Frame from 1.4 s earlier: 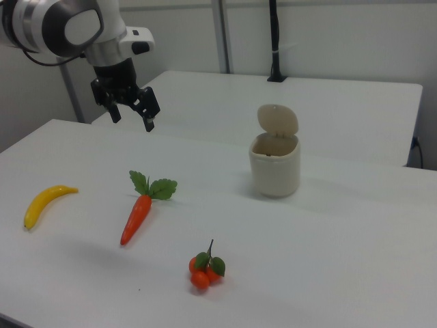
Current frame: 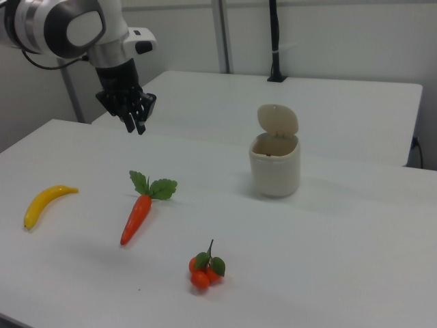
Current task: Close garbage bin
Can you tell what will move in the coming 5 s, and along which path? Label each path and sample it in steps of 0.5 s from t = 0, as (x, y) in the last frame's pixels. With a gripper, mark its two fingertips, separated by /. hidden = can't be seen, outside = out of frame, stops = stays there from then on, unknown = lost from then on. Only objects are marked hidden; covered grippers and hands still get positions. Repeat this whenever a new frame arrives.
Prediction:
gripper: (143, 132)/(133, 130) (139, 130)/(138, 130) (160, 119)/(160, 119) (189, 96)/(188, 96) (230, 76)/(230, 76) (265, 74)/(264, 74) (274, 85)/(274, 84) (278, 96)/(278, 95) (279, 97)/(279, 97) (284, 101)/(283, 101) (285, 110)/(285, 110)

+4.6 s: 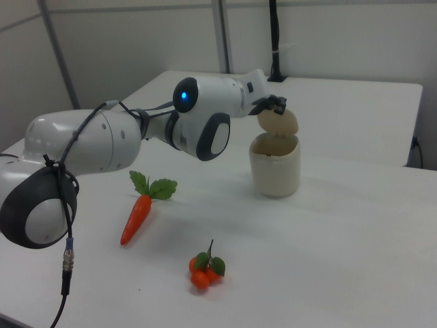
cream garbage bin lid: (278, 122) (277, 126) (276, 132) (275, 140) (275, 143) stops
gripper: (284, 102)/(283, 101) (285, 111)/(285, 111) (274, 120)/(273, 120) (271, 138)/(271, 138) (266, 148)/(266, 148) (267, 149)/(266, 149) (265, 140)/(264, 140) (227, 142)/(220, 139) (170, 140)/(142, 128) (129, 130)/(100, 120) (136, 126)/(107, 119)

